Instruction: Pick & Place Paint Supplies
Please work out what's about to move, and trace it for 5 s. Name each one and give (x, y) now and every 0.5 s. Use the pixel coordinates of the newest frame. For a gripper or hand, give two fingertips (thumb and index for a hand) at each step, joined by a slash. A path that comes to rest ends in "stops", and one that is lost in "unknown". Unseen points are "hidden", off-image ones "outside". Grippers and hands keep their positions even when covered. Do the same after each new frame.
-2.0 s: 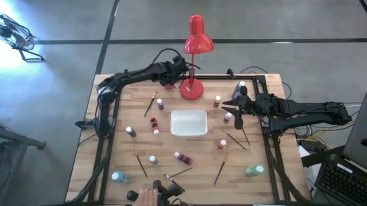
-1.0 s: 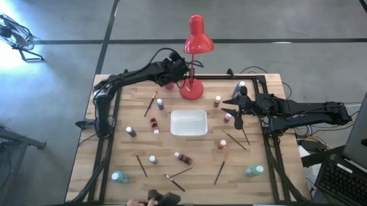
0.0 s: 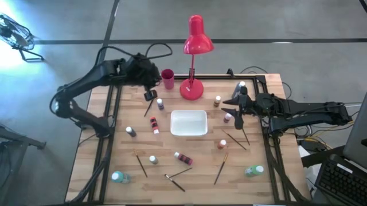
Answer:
robot's left gripper: (157, 78)/(158, 81) (160, 98)/(161, 101) (160, 123)/(160, 126) (162, 152)/(162, 155) (168, 173)/(169, 176) (166, 181)/(167, 184) (165, 180)/(167, 183) (161, 178)/(164, 182) (163, 177)/(165, 181) (161, 181)/(164, 185) (160, 183)/(163, 187)

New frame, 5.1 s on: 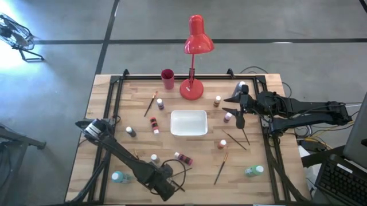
thin dark paintbrush: (181, 172) (181, 172) (181, 172) (180, 171) (178, 169) (177, 169) (165, 135) (168, 107) (158, 70) (159, 61) hidden
robot's left gripper: (161, 182)/(164, 186) (162, 177)/(165, 181) (162, 177)/(165, 181) (163, 177)/(165, 181) (163, 180)/(163, 180) (161, 178)/(161, 178) (152, 141)/(152, 141) (153, 104)/(153, 104) (133, 63)/(133, 63) (141, 49)/(141, 49) (147, 55)/(147, 55)

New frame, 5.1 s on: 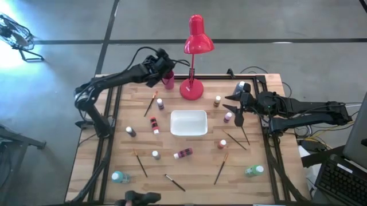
human hand: (126, 205)/(130, 201) (130, 200)/(141, 196) (135, 198)/(147, 195) (136, 198)/(151, 194) outside outside outside outside outside outside outside
robot's left gripper: (148, 56)/(148, 56) (153, 61)/(153, 61) (156, 64)/(156, 64) (159, 64)/(157, 65) (160, 66)/(160, 69) (161, 95)/(162, 98) (162, 105)/(163, 108) (163, 109)/(163, 112) (162, 112)/(162, 115) (158, 113)/(158, 115) (158, 112)/(158, 114)
robot's right gripper: (223, 105)/(225, 98) (223, 106)/(225, 99) (222, 106)/(224, 100) (222, 107)/(224, 100) (222, 106)/(224, 101) (222, 104)/(223, 100) (221, 100)/(222, 99) (220, 100)/(220, 100) (221, 104)/(221, 104) (224, 108)/(224, 108) (222, 103)/(222, 103)

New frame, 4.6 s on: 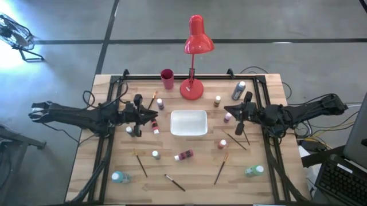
robot's right gripper: (224, 107)/(224, 107) (221, 100)/(221, 100) (230, 88)/(231, 87) (233, 88)/(238, 83) (237, 82)/(245, 78) (235, 82)/(243, 79) (239, 84)/(248, 81) (236, 86)/(244, 83) stops

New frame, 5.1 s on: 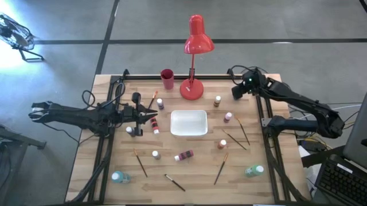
large gray paint bottle: (239, 91) (228, 79) (213, 96) (203, 110) (199, 114) stops
robot's right gripper: (239, 85)/(242, 83) (233, 73)/(235, 70) (215, 95)/(216, 91) (205, 108)/(206, 105) (199, 112)/(200, 108) (197, 115)/(198, 111) (197, 115)/(198, 111) (198, 114)/(201, 106) (212, 110)/(214, 103) (235, 112)/(238, 109) (238, 114)/(241, 111)

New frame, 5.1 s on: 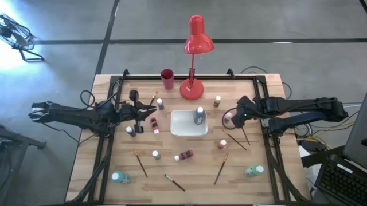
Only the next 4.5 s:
purple paint bottle: (228, 117) (228, 117) (228, 117) (228, 117) hidden hidden hidden hidden (214, 113) (206, 121)
robot's right gripper: (237, 113)/(241, 110) (236, 111)/(242, 107) (233, 115)/(237, 110) (229, 115)/(233, 110) (225, 117)/(231, 111) (226, 118)/(231, 113) (227, 117)/(230, 114) (226, 117)/(228, 114) (219, 112)/(221, 109) (209, 121)/(210, 117)

